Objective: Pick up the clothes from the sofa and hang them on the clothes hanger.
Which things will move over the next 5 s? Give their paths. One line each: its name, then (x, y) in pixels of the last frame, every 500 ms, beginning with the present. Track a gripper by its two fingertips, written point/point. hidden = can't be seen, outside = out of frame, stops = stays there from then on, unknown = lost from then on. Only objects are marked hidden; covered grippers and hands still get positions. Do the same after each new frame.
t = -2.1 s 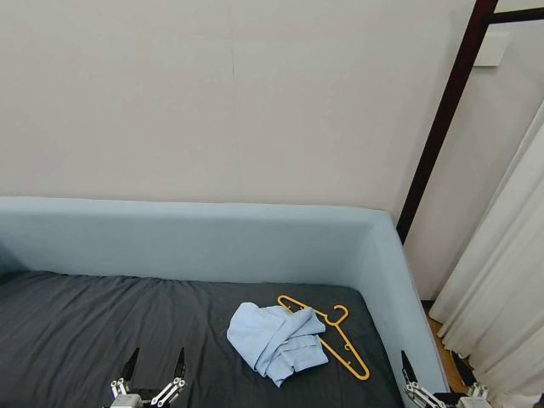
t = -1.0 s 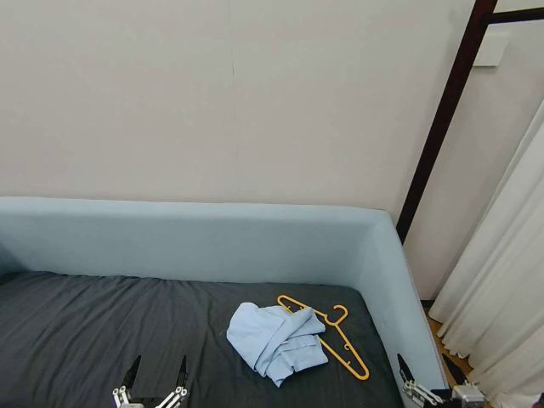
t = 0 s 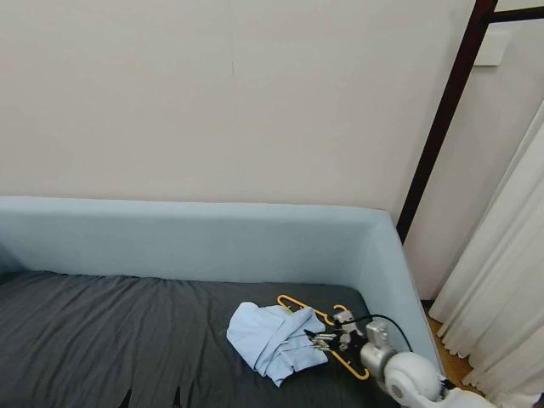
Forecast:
light blue shirt: (275, 340) (275, 340) (275, 340) (276, 341) (285, 320) (282, 286) (269, 255) (263, 241) (290, 237) (292, 328) (292, 354)
robot's left gripper: (130, 394)/(175, 390) outside/(171, 402) outside/(168, 406) outside/(165, 405) outside/(164, 401) (118, 402)/(164, 394) (117, 398)/(162, 389) (117, 396)/(161, 388) (121, 403)/(164, 396) (129, 405)/(172, 398) (126, 405)/(169, 399)
robot's right gripper: (327, 319)/(304, 330) (298, 344)/(275, 349) (286, 346)/(275, 346) (278, 345)/(278, 345) (279, 310)/(279, 310) (282, 242)/(281, 242) (280, 172)/(280, 172) (291, 140)/(291, 140) (291, 196)/(291, 196) (306, 360)/(306, 360) outside

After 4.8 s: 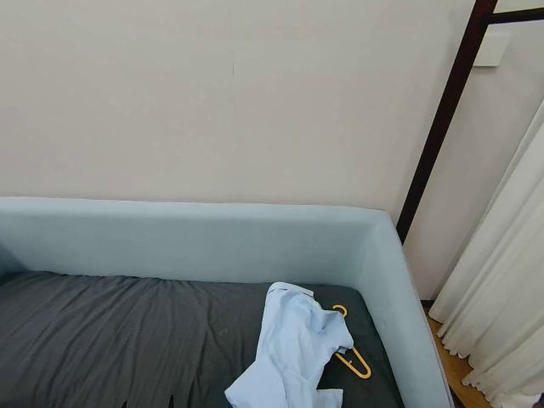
light blue shirt: (292, 354) (293, 354) (295, 352) (293, 354) (291, 356) (290, 357) (290, 357) (289, 357) (275, 362) (258, 357) (257, 356)
robot's left gripper: (126, 405)/(169, 399) (126, 405)/(168, 398) (125, 403)/(167, 396) (125, 402)/(167, 396) (125, 406)/(168, 401) outside/(168, 403) outside/(167, 404) outside/(164, 402) outside/(155, 403) outside outside
robot's right gripper: outside outside (336, 398)/outside (351, 370)/(320, 371) (343, 351)/(320, 338) (347, 350)/(328, 338) (339, 345)/(332, 340) (327, 326)/(327, 326) (259, 294)/(259, 294) (207, 298)/(207, 298) (186, 317)/(179, 320)

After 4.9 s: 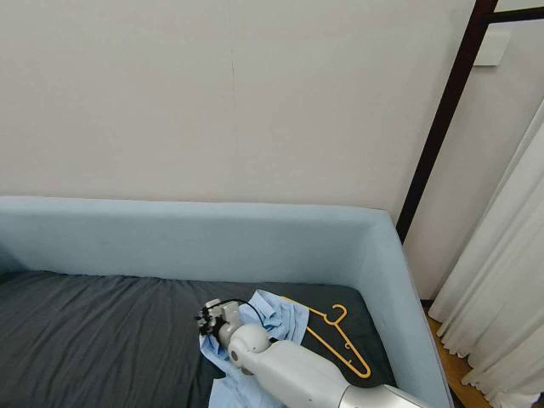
robot's left gripper: outside outside outside outside outside outside outside outside outside (104, 376)/(146, 374) (175, 312)/(207, 313)
robot's right gripper: (203, 315)/(199, 317) (164, 298)/(141, 310) (280, 279)/(256, 283) (324, 306)/(303, 304) (314, 311)/(293, 310) (314, 315)/(294, 314) (311, 320)/(296, 317) (304, 318)/(301, 318) (305, 313)/(305, 313) (311, 305)/(311, 305) (317, 303)/(317, 303)

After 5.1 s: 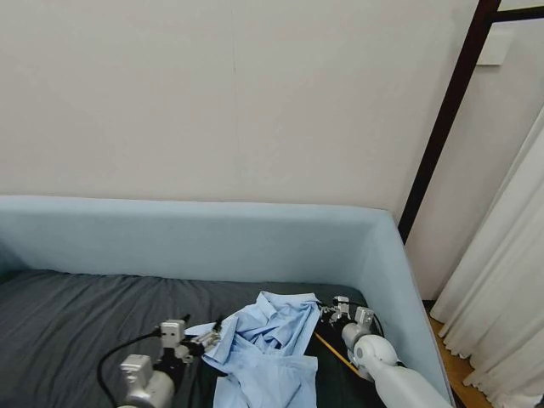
light blue shirt: (260, 353) (262, 353) (263, 353) (265, 353) (265, 353) (267, 346) (276, 313) (282, 278) (275, 233) (259, 218) (245, 263)
robot's left gripper: (192, 317)/(223, 318) (243, 322)/(269, 317) (261, 321)/(285, 314) (274, 321)/(297, 314) (276, 319)/(284, 316) (273, 318)/(273, 318) (253, 284)/(253, 284) (237, 201)/(237, 201) (234, 140)/(234, 140) (172, 119)/(172, 119) (186, 171)/(186, 171)
robot's right gripper: (319, 303)/(319, 303) (326, 304)/(325, 304) (328, 306)/(328, 306) (327, 301)/(327, 301) (330, 303)/(330, 303) (330, 303)/(330, 303) (330, 280)/(330, 280) (336, 218)/(336, 218) (346, 139)/(346, 139) (327, 106)/(327, 106) (334, 148)/(334, 148)

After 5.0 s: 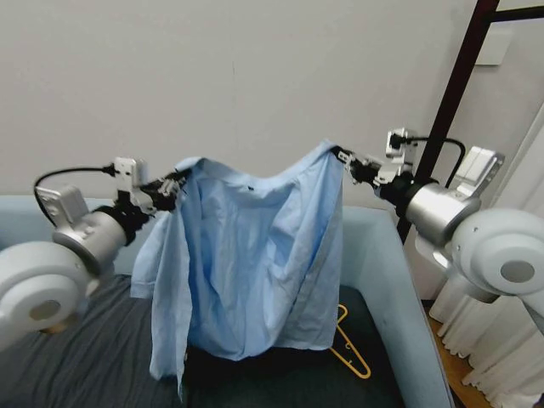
light blue shirt: (245, 263) (249, 297) (253, 331) (253, 347) (255, 348) stops
orange clothes hanger: (327, 334) (327, 334) (327, 334) (327, 334) (327, 334) (327, 334) (327, 334) (326, 335) (330, 329) (342, 284) (327, 281)
robot's left gripper: (186, 171)/(186, 171) (205, 225)/(205, 225) (213, 262)/(213, 262) (216, 270)/(216, 270) (217, 272)/(217, 272) (220, 276)/(220, 276) (220, 281)/(220, 281) (220, 282)/(220, 282) (219, 287)/(219, 287) (220, 290)/(220, 290) (216, 284)/(216, 285)
robot's right gripper: (334, 148)/(334, 148) (307, 238)/(307, 238) (295, 282)/(295, 282) (295, 303)/(295, 303) (317, 299)/(305, 298) (357, 317)/(334, 322) (351, 326)/(330, 334) (346, 337)/(337, 340) (345, 339)/(344, 340) (364, 290)/(362, 290) (356, 290)/(355, 290)

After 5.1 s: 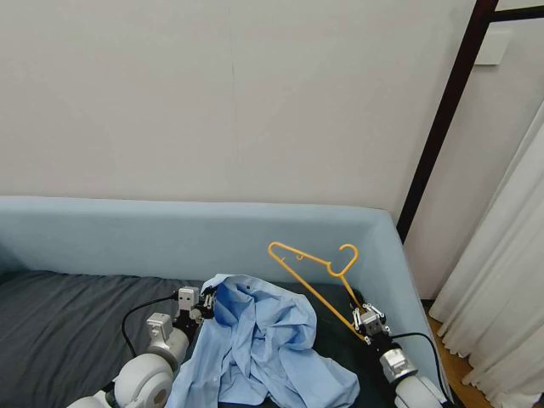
orange clothes hanger: (323, 283) (302, 321) (284, 315) (272, 308) (259, 300) (253, 297) (253, 295) (255, 292) (257, 290) (258, 288) (252, 289)
robot's left gripper: (215, 285)/(215, 285) (215, 284)/(215, 284) (226, 298)/(226, 298) (232, 311)/(232, 311) (233, 322)/(233, 322) (232, 332)/(232, 332) (221, 336)/(237, 343) (210, 265)/(235, 293) (213, 240)/(229, 269) (247, 252)/(246, 283) (248, 262)/(247, 287)
robot's right gripper: (351, 294)/(350, 295) (337, 329)/(336, 330) (320, 323)/(319, 324) (299, 315)/(298, 316) (293, 306)/(292, 307) (292, 298)/(291, 299) (293, 296)/(292, 297) (298, 290)/(297, 291) (296, 290)/(295, 291) (302, 288)/(301, 290) (296, 288)/(295, 290)

